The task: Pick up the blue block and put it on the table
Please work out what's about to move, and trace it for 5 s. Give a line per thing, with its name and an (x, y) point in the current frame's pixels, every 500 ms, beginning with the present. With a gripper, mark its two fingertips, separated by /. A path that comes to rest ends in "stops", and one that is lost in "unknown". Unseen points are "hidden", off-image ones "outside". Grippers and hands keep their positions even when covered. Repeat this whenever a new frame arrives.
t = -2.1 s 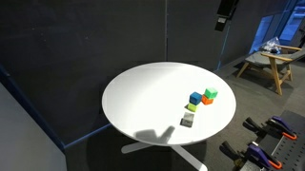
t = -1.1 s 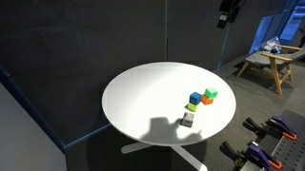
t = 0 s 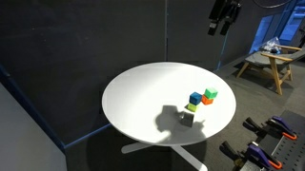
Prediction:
gripper: (223, 36)/(212, 36) (221, 41)/(210, 42) (221, 42)/(210, 44) stops

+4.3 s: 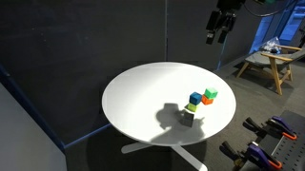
gripper: (221, 43)/(210, 45) (221, 43)/(210, 45) (221, 43)/(210, 45) (221, 44)/(210, 46) (218, 49)/(207, 52) (216, 55)/(206, 60) (217, 60)/(206, 65) (214, 67)/(203, 72) (213, 75)/(202, 81) (213, 79)/(203, 84) (213, 79)/(202, 84)

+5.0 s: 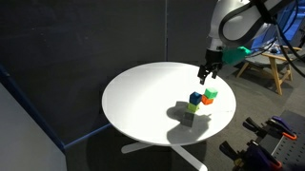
gripper: (213, 79)/(202, 84) (213, 79)/(202, 85) (211, 82)/(200, 88) (209, 84)/(199, 90) (206, 85)/(196, 91) (202, 88)/(193, 94) (201, 91)/(192, 97) (200, 94)/(192, 99) (199, 97)/(194, 100) stops

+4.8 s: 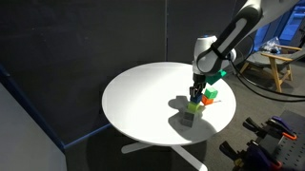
blue block: (196, 97) (199, 97) (202, 97) (201, 95) (197, 91) (195, 90) (194, 91) (194, 95) (193, 98) stops
gripper: (199, 96)/(195, 99) (202, 96)/(198, 99) (205, 96)/(201, 100) (204, 94)/(200, 98) (200, 89)/(195, 93) (198, 89)/(193, 92) (197, 88)/(193, 91) (197, 87)/(192, 90) (198, 84)/(190, 90) stops

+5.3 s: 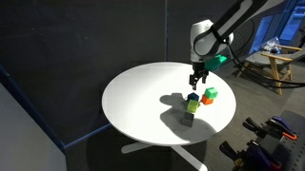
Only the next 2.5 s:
gripper: (204, 83)/(195, 90) (211, 81)/(203, 88) (213, 77)/(205, 83) (216, 73)/(208, 79) (221, 69)/(212, 74) (228, 68)/(217, 72)

